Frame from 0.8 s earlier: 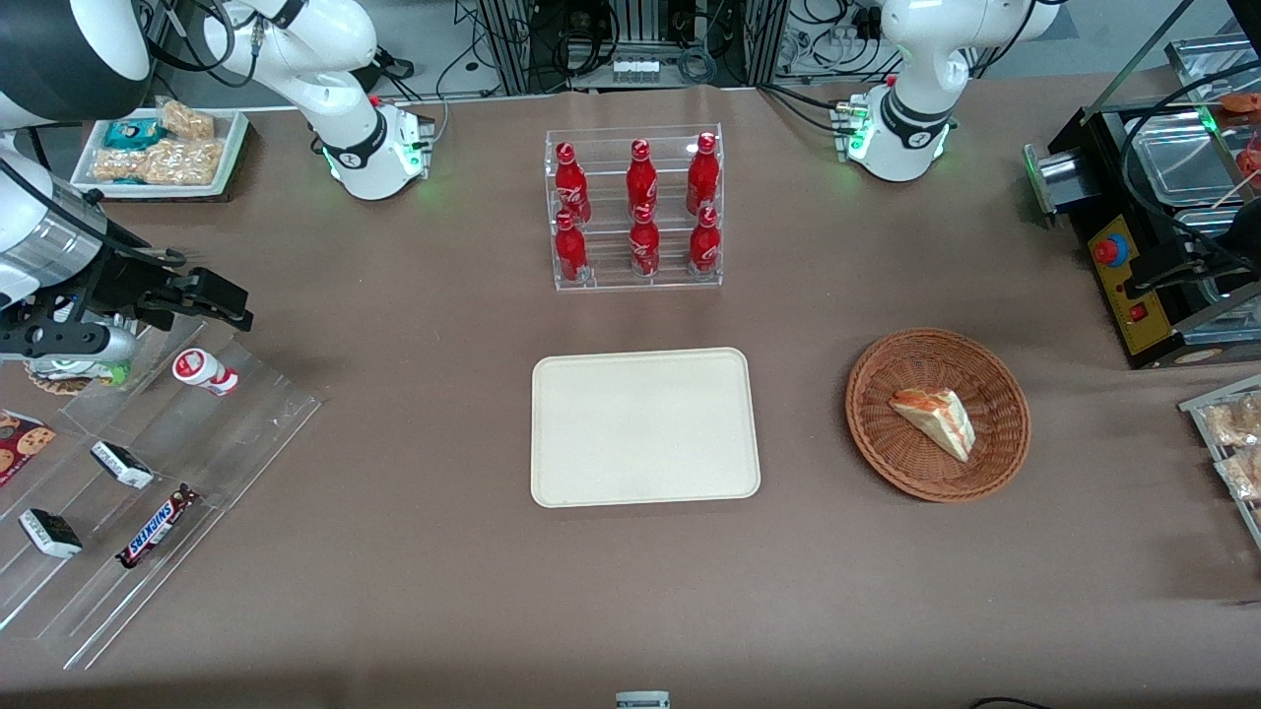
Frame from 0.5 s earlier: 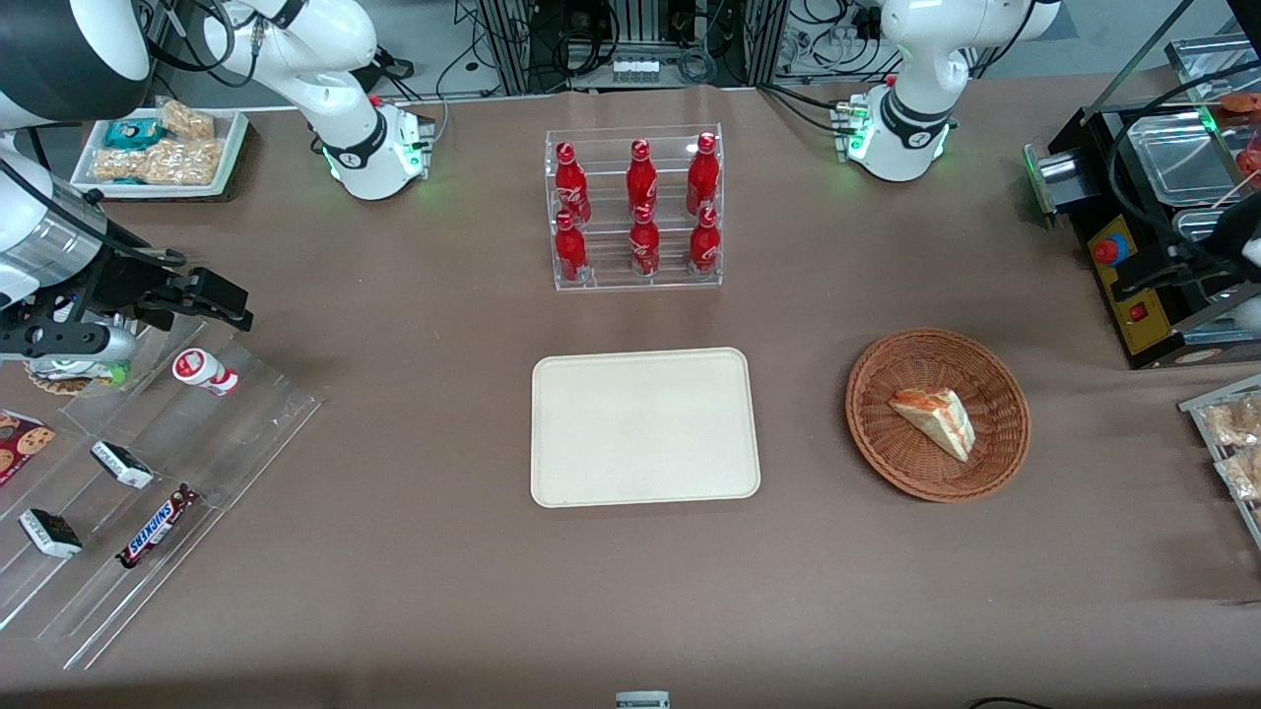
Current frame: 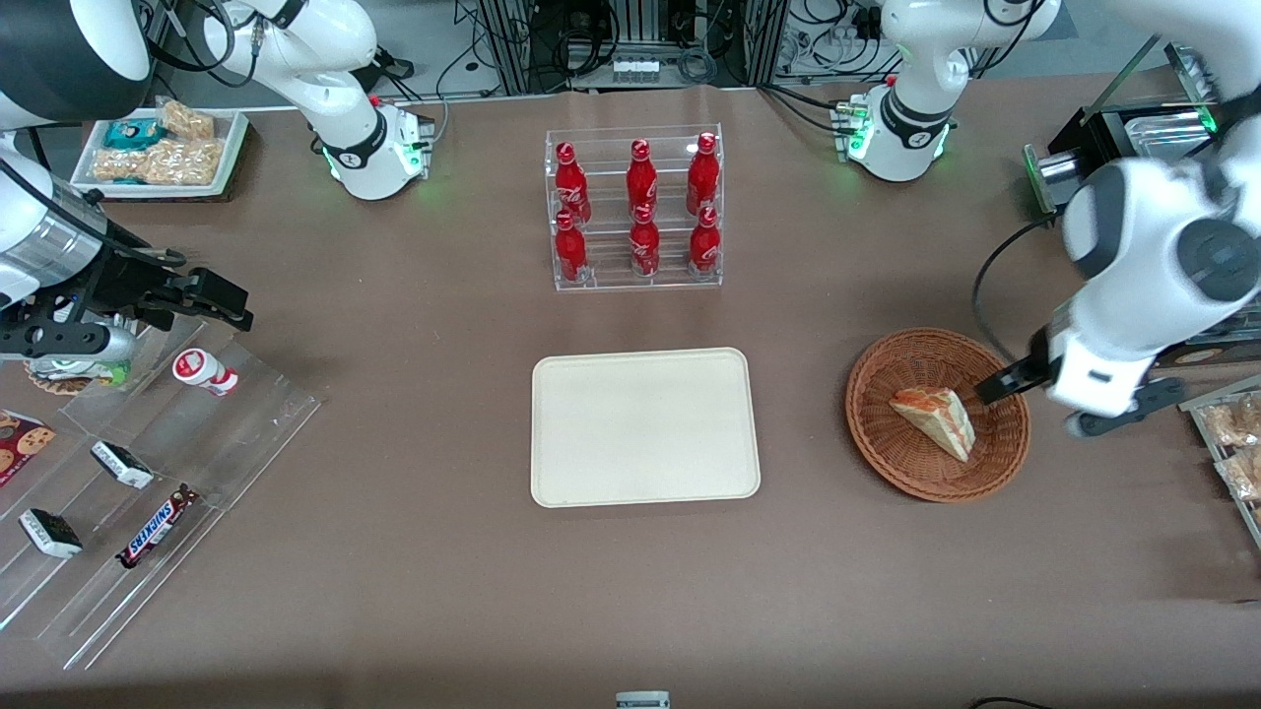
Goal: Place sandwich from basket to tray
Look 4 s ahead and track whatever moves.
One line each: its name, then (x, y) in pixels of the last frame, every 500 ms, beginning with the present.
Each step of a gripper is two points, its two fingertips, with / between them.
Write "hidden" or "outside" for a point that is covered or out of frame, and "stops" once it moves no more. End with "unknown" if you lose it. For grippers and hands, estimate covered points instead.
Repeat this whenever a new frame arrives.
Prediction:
triangular sandwich: (936, 420) (936, 420) (936, 423) (875, 408) (727, 420) (654, 434) stops
gripper: (986, 398)/(1043, 372) (939, 438)/(975, 398) (934, 435)/(952, 414) (908, 413)/(921, 404) (682, 382)/(691, 381) (652, 413)/(665, 413) (662, 441)/(718, 432) (944, 392)/(1011, 358) (1087, 299)/(1162, 283)

